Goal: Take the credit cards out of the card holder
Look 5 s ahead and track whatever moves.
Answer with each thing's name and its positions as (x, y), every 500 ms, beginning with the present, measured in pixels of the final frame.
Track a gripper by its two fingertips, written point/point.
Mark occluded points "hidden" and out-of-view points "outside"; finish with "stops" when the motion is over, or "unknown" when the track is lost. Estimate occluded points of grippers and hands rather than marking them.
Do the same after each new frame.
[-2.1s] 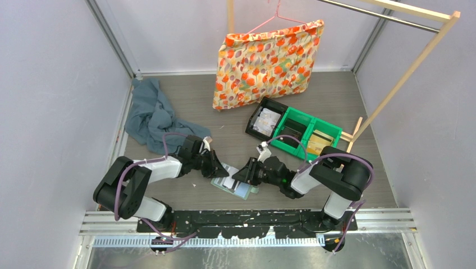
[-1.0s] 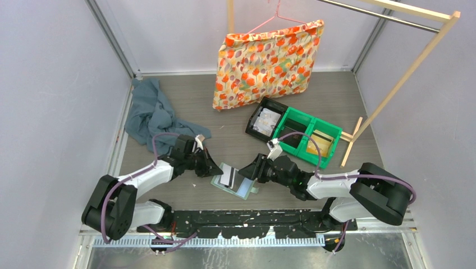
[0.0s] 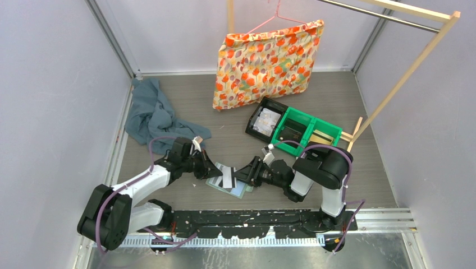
white card with black stripe: (228, 177) (228, 177) (227, 177) (226, 177) (225, 176) (225, 175) (226, 174) (225, 176) (224, 170) (225, 168) (229, 167)
robot's right gripper: (232, 174)/(236, 177) (231, 174)/(235, 177) (231, 174)/(235, 177) (230, 174)/(233, 177) (229, 174)/(233, 177) (229, 174)/(233, 177) (229, 173)/(232, 176) (228, 173)/(232, 176) (237, 170)/(242, 174) (242, 158)/(248, 162) (234, 159)/(236, 168)

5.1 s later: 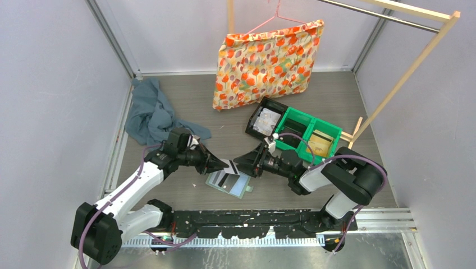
white card with black stripe: (231, 167) (232, 161) (230, 153) hidden hidden hidden hidden hidden (266, 120) stops
robot's left gripper: (228, 166)/(228, 166) (230, 162)/(230, 161) (226, 163)/(231, 153) (197, 156)/(208, 149) (199, 169)/(209, 166) (201, 171)/(210, 167) (201, 171)/(210, 168) (202, 172)/(211, 168) (205, 171)/(214, 168) (210, 174)/(219, 171) (214, 176)/(223, 173)
robot's right gripper: (234, 160)/(235, 166) (232, 156)/(232, 160) (229, 150)/(229, 150) (255, 132)/(255, 132) (264, 126)/(264, 126) (264, 113)/(264, 113) (262, 114)/(262, 114) (260, 122)/(265, 111) (257, 108)/(273, 95) (249, 155)/(261, 156) (237, 171)/(242, 173)

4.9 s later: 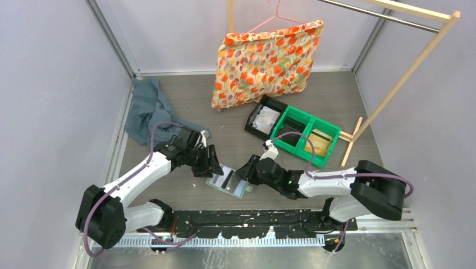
black card: (231, 181) (231, 181) (231, 181) (231, 181) (231, 181) (230, 181) (229, 181) (229, 181) (230, 180) (228, 178) (222, 175)
robot's left gripper: (213, 176)/(223, 173) (217, 177)/(226, 175) (219, 177)/(227, 175) (220, 177)/(228, 176) (219, 178)/(228, 176) (218, 180)/(226, 179) (221, 180)/(225, 179) (222, 181)/(227, 180) (225, 180)/(226, 180) (223, 178)/(223, 178) (218, 174)/(218, 174)
robot's right gripper: (237, 171)/(242, 173) (237, 172)/(241, 173) (235, 178)/(240, 180) (235, 180)/(240, 182) (236, 181)/(240, 182) (232, 180)/(237, 182) (232, 181)/(236, 182) (231, 181)/(236, 181) (232, 180)/(236, 181) (233, 180)/(237, 181) (234, 182)/(240, 184)

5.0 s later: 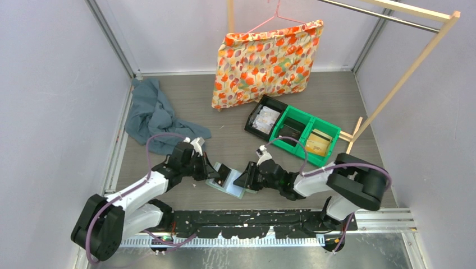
black card: (222, 175) (221, 162) (232, 162) (239, 159) (258, 148) (301, 137) (301, 129) (296, 129) (293, 129) (291, 132) (291, 132)
robot's left gripper: (218, 174)/(218, 174) (219, 161)/(219, 161) (230, 160)/(230, 160) (232, 160)/(232, 160) (225, 162)/(231, 158) (220, 165)/(227, 161) (216, 166)/(224, 163) (214, 168)/(222, 165) (213, 170)/(221, 168) stops
robot's right gripper: (234, 182)/(239, 183) (245, 164)/(256, 166) (240, 165)/(246, 167) (238, 164)/(238, 164) (263, 149)/(263, 149) (299, 135)/(299, 135) (298, 127)/(298, 127) (293, 126)/(293, 126) (288, 113)/(288, 123) (287, 103)/(289, 117) (243, 147)/(260, 150)

